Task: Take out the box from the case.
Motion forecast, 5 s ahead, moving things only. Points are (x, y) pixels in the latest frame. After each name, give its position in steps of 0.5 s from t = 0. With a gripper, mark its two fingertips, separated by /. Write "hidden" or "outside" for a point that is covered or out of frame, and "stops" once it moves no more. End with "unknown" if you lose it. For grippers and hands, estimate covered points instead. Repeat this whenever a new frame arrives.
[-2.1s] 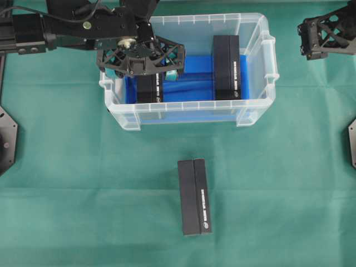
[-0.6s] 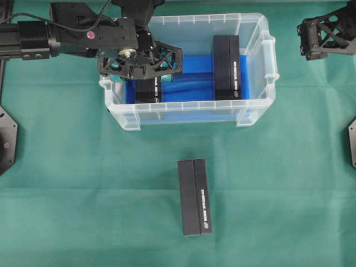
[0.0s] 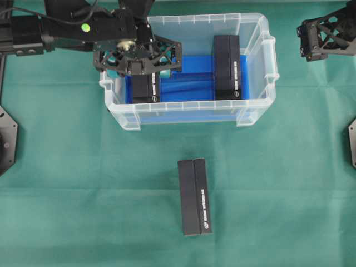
black rectangular box: (147, 74) (144, 63) (139, 57) (133, 51) (131, 52) (133, 62) (133, 92) (128, 130) (122, 153) (117, 176) (116, 187)
left gripper: (123, 75)/(164, 75) (116, 58)/(160, 56) (109, 48)/(154, 45) (102, 39)/(148, 35) (98, 38)/(146, 35) (99, 51)/(148, 48) (99, 88)/(148, 87) (96, 131)/(144, 130) (94, 153)/(140, 152) (93, 176)/(135, 175) (95, 187)/(134, 186)

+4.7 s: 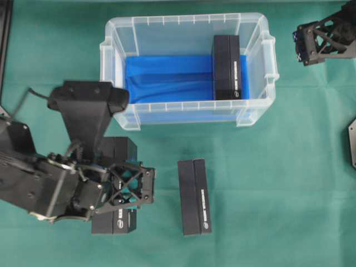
black rectangular box: (115, 185) (117, 188) (123, 197) stops
left gripper: (92, 185)/(133, 184) (97, 189)/(135, 188) (105, 197)/(140, 198) (104, 197)/(142, 198) (103, 197)/(143, 198) (101, 193)/(139, 195) (106, 198)/(128, 176) (92, 210)/(100, 171) (63, 208)/(69, 170) (46, 176)/(50, 143) (46, 108)/(45, 82)
right gripper: (295, 37)/(299, 57) (295, 37)/(300, 58) (298, 39)/(301, 60) (297, 42)/(301, 63) (296, 45)/(301, 66) (295, 46)/(300, 67) (295, 46)/(300, 67) (298, 46)/(303, 67) (300, 46)/(305, 67) (302, 46)/(307, 67) (303, 47)/(308, 67)

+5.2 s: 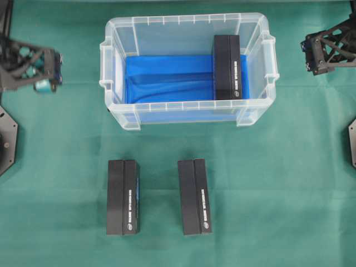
left gripper: (44, 87)/(42, 60) (46, 66)/(42, 42) (47, 58)/(43, 35) (48, 58)/(43, 35) (49, 57)/(44, 35) (51, 57)/(45, 35) stops
right gripper: (303, 47)/(308, 67) (304, 46)/(308, 66) (294, 45)/(298, 65) (280, 44)/(284, 64) (265, 42)/(269, 63) (219, 50)/(240, 59) (205, 49)/(240, 56) (203, 49)/(240, 56) (203, 53)/(242, 59) (204, 55)/(243, 61) (204, 58)/(242, 62)

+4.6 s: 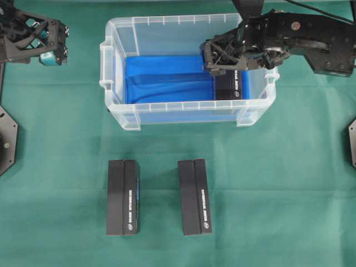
black rectangular box: (227, 73) (226, 73) (226, 73) (227, 72) (228, 71) (231, 66) (236, 58) (239, 46) (239, 44) (240, 44) (241, 48)
right gripper: (204, 56)/(243, 61) (204, 59)/(242, 63) (205, 63)/(241, 64) (207, 63)/(242, 64) (209, 63)/(243, 63) (212, 56)/(246, 56) (215, 44)/(250, 44) (218, 31)/(257, 31) (217, 28)/(258, 28) (217, 28)/(259, 28) (218, 32)/(260, 32)

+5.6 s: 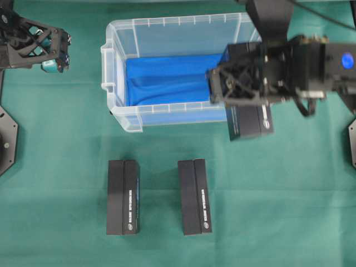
black rectangular box: (248, 91) (255, 150) (257, 177) (255, 192) (258, 192) (254, 195) (251, 197) stops
right gripper: (224, 83)/(268, 83) (230, 150)/(275, 150) (233, 181)/(277, 180) (233, 195)/(273, 193) (238, 194)/(275, 192) (234, 196)/(271, 195) (230, 198)/(269, 197) (231, 190)/(273, 191) (237, 182)/(275, 187) (260, 178)/(278, 195) (282, 168)/(287, 192)

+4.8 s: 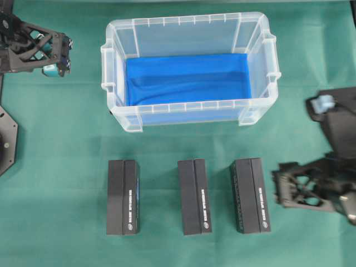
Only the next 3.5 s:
left gripper: (52, 71)/(48, 48) (53, 74)/(50, 52) (53, 78)/(51, 55) stops
right gripper: (275, 176)/(279, 199) (294, 157)/(299, 180) (314, 138)/(318, 161) (318, 96)/(323, 118) (315, 52)/(319, 74) (308, 40)/(312, 60) (304, 40)/(309, 61) (304, 40)/(309, 61)

